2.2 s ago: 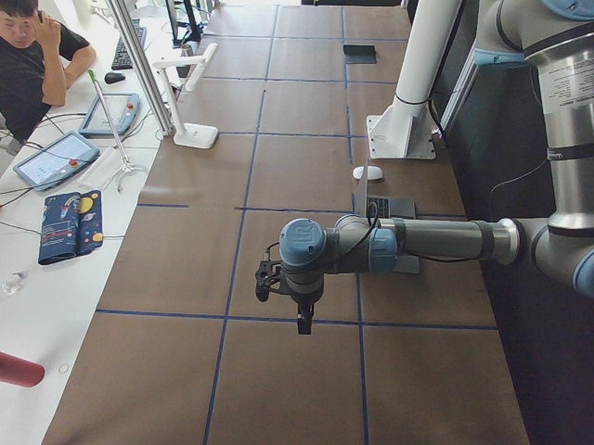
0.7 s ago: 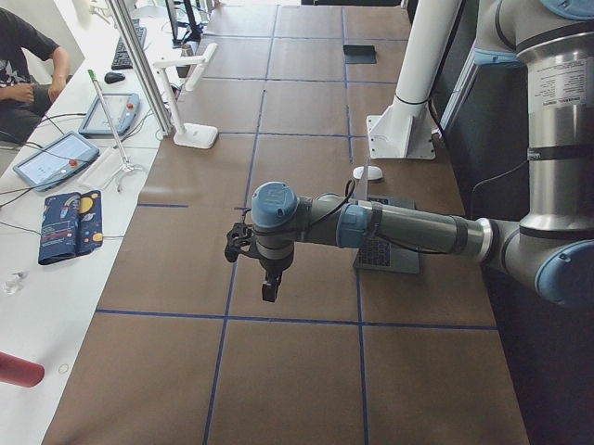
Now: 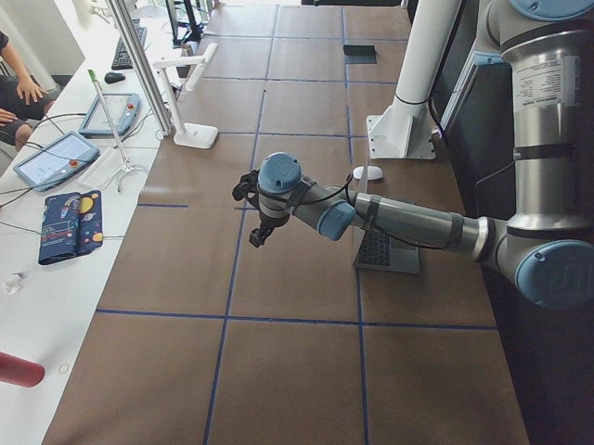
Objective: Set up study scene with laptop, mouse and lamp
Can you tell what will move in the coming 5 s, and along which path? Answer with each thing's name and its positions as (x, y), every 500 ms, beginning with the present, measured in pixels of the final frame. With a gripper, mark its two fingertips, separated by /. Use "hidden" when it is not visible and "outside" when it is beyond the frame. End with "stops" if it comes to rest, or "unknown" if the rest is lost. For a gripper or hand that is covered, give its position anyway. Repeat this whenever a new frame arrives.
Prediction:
grey laptop: (384, 228) (384, 228) (384, 228) (384, 228) (384, 228) (384, 228) (388, 227) (393, 216) (381, 212) (361, 213) (341, 212)
robot's left gripper: (263, 243)/(283, 221) (282, 199)/(307, 183) (319, 179)/(345, 167) (343, 182)/(369, 171) (355, 190)/(380, 179) (357, 189)/(377, 180) (359, 186)/(368, 182) (356, 183)/(358, 182) (345, 179)/(346, 178) (332, 179)/(334, 179) (308, 167)/(310, 167)

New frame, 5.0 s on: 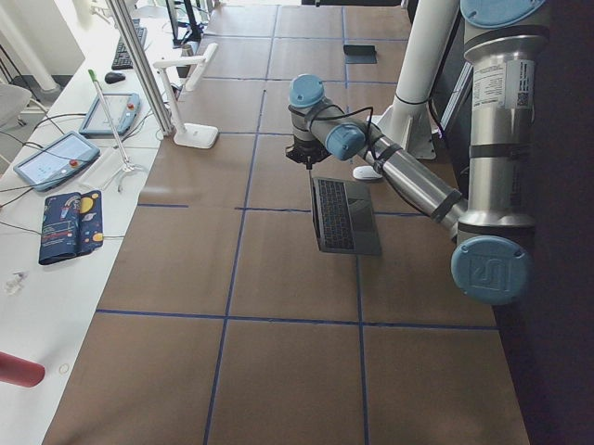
grey laptop: (343, 213) (311, 194) (287, 175) (278, 158) (272, 145) (271, 140) (269, 137) (263, 137) stops
robot's left gripper: (310, 168)/(311, 168) (281, 150)/(282, 150) (254, 122)/(255, 122) (241, 103)/(242, 103) (251, 97)/(253, 97) (247, 93)/(249, 93) (239, 94)/(240, 94) (232, 96)/(234, 96) (229, 92)/(234, 92) (227, 88)/(239, 89) (238, 100)/(252, 100)

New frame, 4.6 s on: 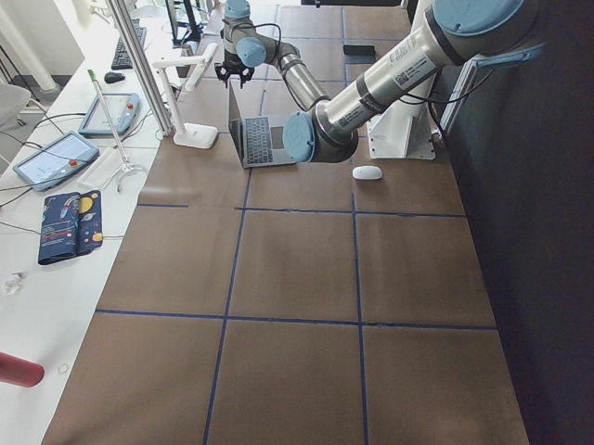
robot's left gripper: (228, 88)/(240, 88) (243, 106)/(258, 106) (243, 133)/(265, 134) (232, 171)/(259, 170) (245, 190)/(269, 180) (272, 186)/(285, 167) (282, 179)/(294, 160) (285, 176)/(297, 156) (285, 174)/(298, 155) stops
robot's right gripper: (319, 7)/(317, 1) (319, 7)/(317, 1) (319, 7)/(316, 1) (318, 6)/outside (320, 5)/outside (324, 12)/(323, 7) (333, 25)/(333, 21) (339, 37)/(338, 32) (347, 43)/(346, 38) (352, 48)/(350, 43) (353, 48)/(351, 46)

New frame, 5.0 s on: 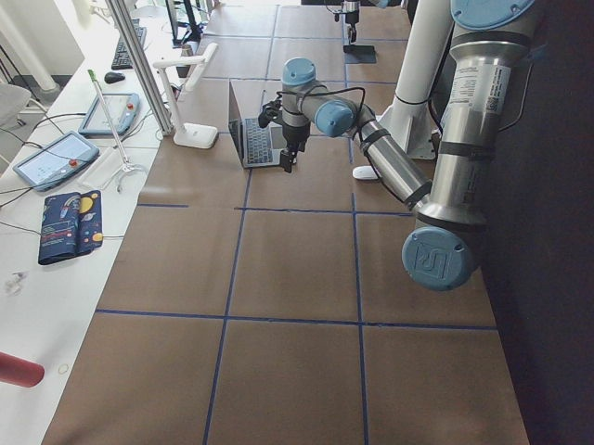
black mouse pad: (359, 54) (357, 55) (347, 59) (322, 67) (297, 76) (282, 85) (268, 94) (265, 97) stops
robot's left gripper: (289, 172)/(301, 152) (289, 172)/(301, 153) (289, 173)/(301, 153) (290, 172)/(302, 153) (290, 170)/(302, 151) (290, 170)/(302, 151) (290, 170)/(302, 150) (290, 169)/(302, 150) (290, 169)/(302, 150) (303, 164)/(311, 145) (330, 163)/(333, 146)
robot's right gripper: (353, 48)/(351, 46) (352, 47)/(352, 47) (343, 49)/(343, 49) (317, 56)/(317, 56) (288, 67)/(288, 67) (265, 80)/(265, 80) (260, 86)/(260, 86) (261, 88)/(261, 87) (261, 84)/(262, 79) (263, 75)/(264, 69) (279, 58)/(278, 52)

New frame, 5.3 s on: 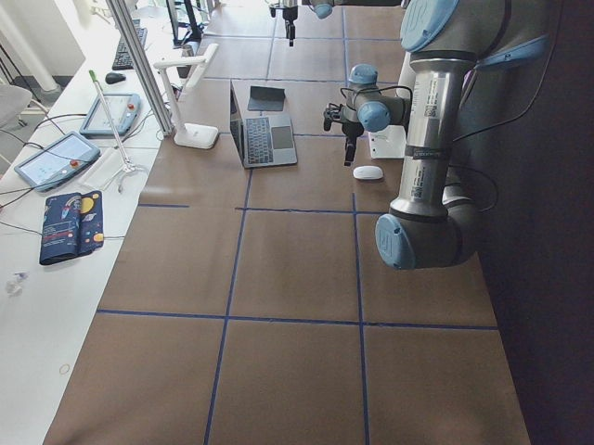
white computer mouse: (368, 172) (368, 172) (368, 172) (368, 172) (368, 172) (367, 171) (359, 162) (337, 139) (314, 117) (288, 98) (279, 95)
robot's left gripper: (349, 165)/(349, 148) (373, 170)/(371, 154) (376, 174)/(374, 159) (372, 175)/(371, 159) (371, 179)/(370, 163) (370, 177)/(369, 166) (365, 169)/(364, 158) (344, 145)/(344, 134) (320, 126)/(319, 116) (293, 106)/(293, 97) (274, 95)/(274, 86)
robot's right gripper: (293, 44)/(290, 37) (309, 20)/(303, 13) (312, 16)/(306, 9) stops

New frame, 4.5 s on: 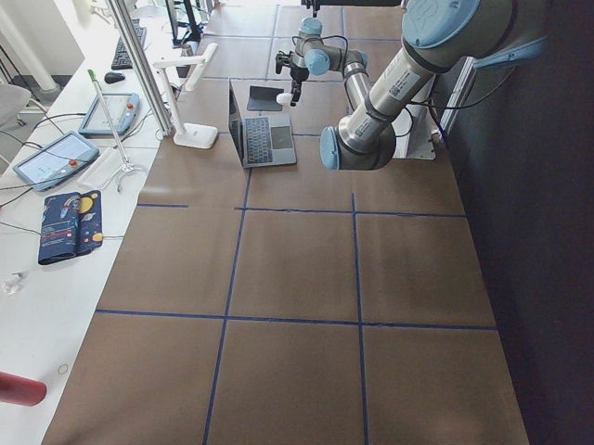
white computer mouse: (289, 98) (279, 95) (269, 93) (267, 94) stops
robot's left gripper: (294, 107)/(294, 97) (275, 94)/(275, 86) (270, 97)/(269, 88) (273, 95)/(272, 82) (280, 88)/(278, 74) (287, 82)/(286, 69) (292, 104)/(297, 91) (279, 136)/(296, 126) (269, 171)/(289, 159) (269, 235)/(283, 211) (293, 305)/(302, 273)

